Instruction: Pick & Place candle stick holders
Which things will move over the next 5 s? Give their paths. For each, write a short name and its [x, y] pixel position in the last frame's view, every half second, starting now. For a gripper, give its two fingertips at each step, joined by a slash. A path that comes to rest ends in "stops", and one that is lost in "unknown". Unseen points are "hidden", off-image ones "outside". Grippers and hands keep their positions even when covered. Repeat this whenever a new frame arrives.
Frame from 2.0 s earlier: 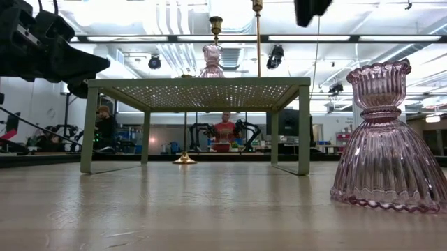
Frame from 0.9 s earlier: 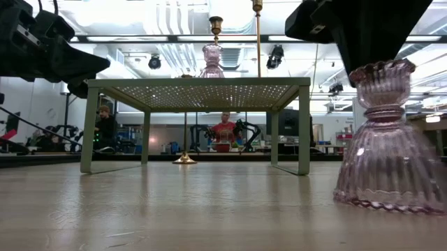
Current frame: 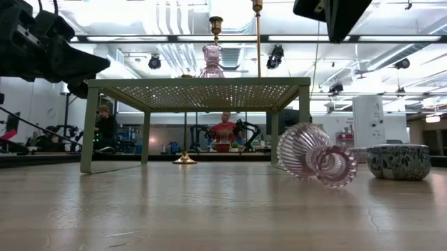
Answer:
pink ribbed glass candle holder: [315, 155] [331, 155] [348, 154] [348, 154] [344, 154] [344, 154] [343, 154] [339, 154] [335, 154] [331, 153] [331, 153]
robot's right gripper: [337, 42]/[337, 42] [346, 108]/[342, 109] [368, 131]/[353, 128] [362, 165]/[349, 147] [345, 177]/[335, 152] [363, 155]/[354, 137] [364, 160]/[359, 144] [362, 161]/[360, 151] [345, 150]/[345, 150] [339, 94]/[339, 94] [340, 114]/[340, 111]

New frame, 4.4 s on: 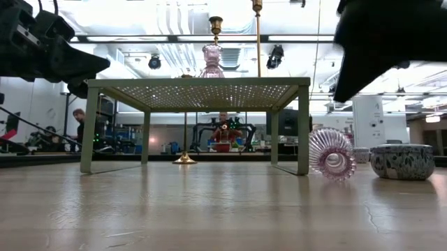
pink ribbed glass candle holder: [331, 153] [331, 153] [331, 153] [331, 153] [331, 153] [331, 153] [322, 152] [320, 145] [326, 135] [331, 125] [340, 107]
robot's right gripper: [338, 103]/[338, 103] [338, 104]/[338, 103] [344, 148]/[345, 129] [346, 155]/[348, 134] [341, 157]/[341, 136] [338, 163]/[339, 142] [336, 161]/[337, 151] [343, 160]/[343, 160] [344, 145]/[344, 145] [349, 116]/[349, 116] [371, 82]/[371, 82]

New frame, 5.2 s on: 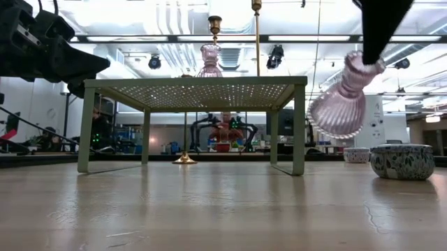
pink ribbed glass candle holder: [345, 98] [340, 69] [336, 40] [304, 26] [278, 38] [271, 53] [261, 60] stops
robot's right gripper: [369, 65]/[369, 65] [357, 34]/[357, 34] [354, 7]/[354, 7] outside [283, 8]/[283, 9] [274, 25]/[274, 26] [265, 39]/[266, 39] [261, 37]/[266, 42] [264, 23]/[271, 31] [289, 6]/[294, 14] [283, 8]/[288, 15]

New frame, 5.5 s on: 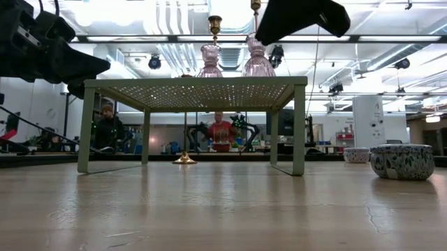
robot's right gripper: [259, 40]/[262, 43] [266, 67]/[266, 67] [262, 72]/[262, 72] [260, 75]/[260, 75] [260, 78]/[260, 78] [260, 77]/[260, 77] [262, 65]/[262, 65] [268, 40]/[268, 40] [275, 20]/[275, 20] [299, 40]/[299, 40] [307, 34]/[307, 34]

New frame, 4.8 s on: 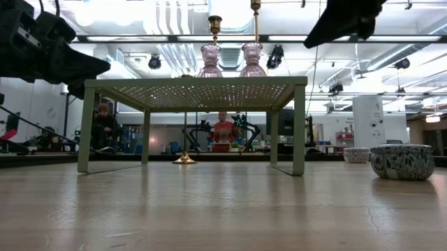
robot's left gripper: [106, 69]/[105, 69] [106, 69]/[105, 69] [106, 69]/[105, 69] [106, 69]/[105, 69] [106, 69]/[105, 69] [106, 69]/[105, 69] [112, 55]/[111, 54] [114, 27]/[114, 26] [152, 41]/[157, 37] [175, 40]/[178, 43] [186, 63]/[186, 66]
robot's right gripper: [305, 46]/[305, 46] [317, 36]/[317, 36] [322, 60]/[322, 60] [324, 77]/[324, 77] [326, 64]/[326, 64] [327, 67]/[326, 68] stops

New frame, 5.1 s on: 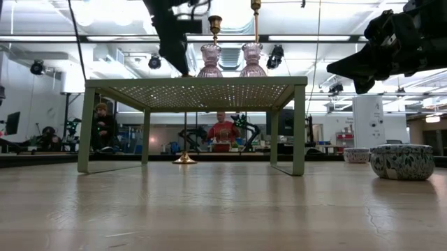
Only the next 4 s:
slender brass candlestick: [185, 122] [185, 122] [180, 110] [173, 96] [166, 81] [159, 78] [153, 75] [133, 98] [120, 116]
robot's left gripper: [186, 68]/[186, 71] [185, 72]/[186, 74] [185, 77]/[185, 79] [177, 78]/[177, 78] [158, 38]/[158, 38] outside [145, 12]/[145, 12] [133, 58]/[133, 58] [129, 70]/[128, 69]

